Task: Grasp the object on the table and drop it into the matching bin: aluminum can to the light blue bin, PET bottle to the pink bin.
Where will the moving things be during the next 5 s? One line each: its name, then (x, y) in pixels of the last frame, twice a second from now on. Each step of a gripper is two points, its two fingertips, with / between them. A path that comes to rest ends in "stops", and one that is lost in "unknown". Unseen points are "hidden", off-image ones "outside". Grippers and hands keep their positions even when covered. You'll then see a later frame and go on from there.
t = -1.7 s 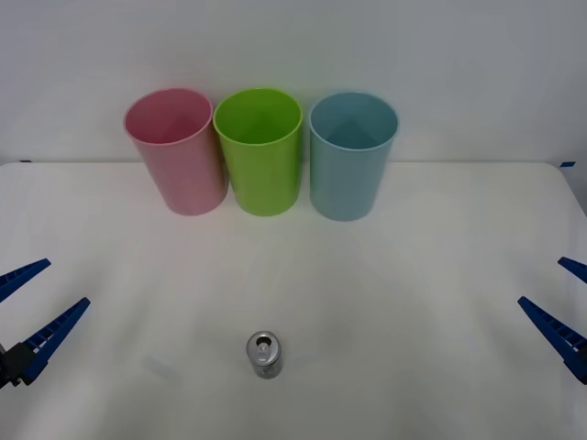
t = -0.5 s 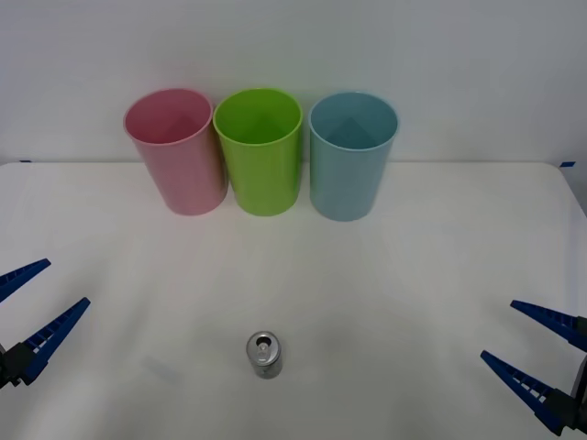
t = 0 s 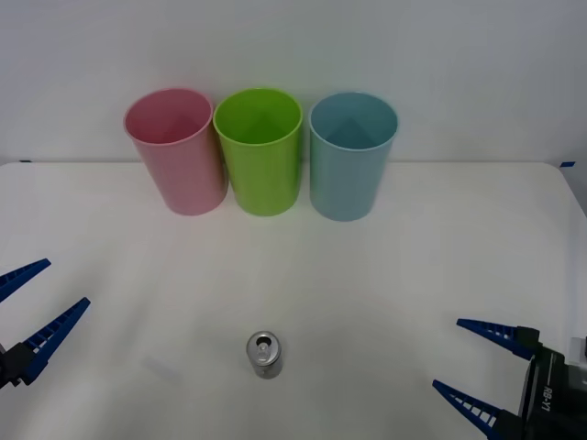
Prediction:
aluminum soda can: (265, 355) (265, 355) (265, 355) (265, 355) (265, 355) (265, 355) (267, 350) (267, 344) (280, 326) (311, 283) (354, 221)
robot's right gripper: (436, 380)/(457, 324) (374, 387)/(395, 326) (320, 383)/(344, 322) (280, 378)/(306, 321) (253, 371)/(279, 316) (241, 371)/(267, 316) (244, 365)/(264, 322) (253, 344)/(255, 339) (259, 325)/(261, 321) (289, 294)/(291, 291) (328, 227)/(330, 224)

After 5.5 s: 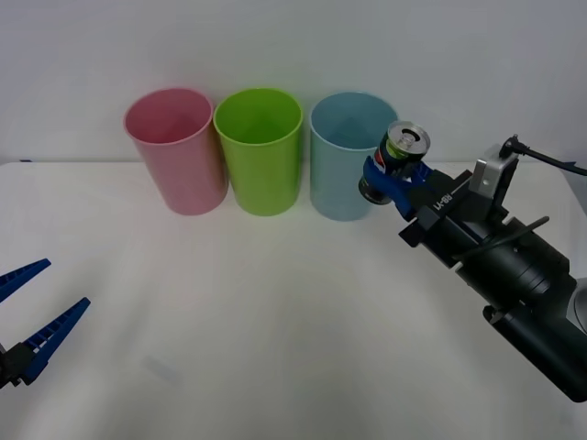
aluminum soda can: (393, 162) (399, 121) (390, 93) (370, 79) (354, 85) hidden hidden hidden hidden hidden hidden
robot's right gripper: (372, 154)/(375, 152) (385, 108)/(388, 106) (373, 82)/(377, 81) (355, 68)/(359, 67) (340, 66)/(351, 63) (315, 78)/(366, 60) (318, 88)/(369, 67) (337, 128)/(389, 97) (371, 197)/(418, 157) (415, 264)/(456, 216) (447, 322)/(482, 267)

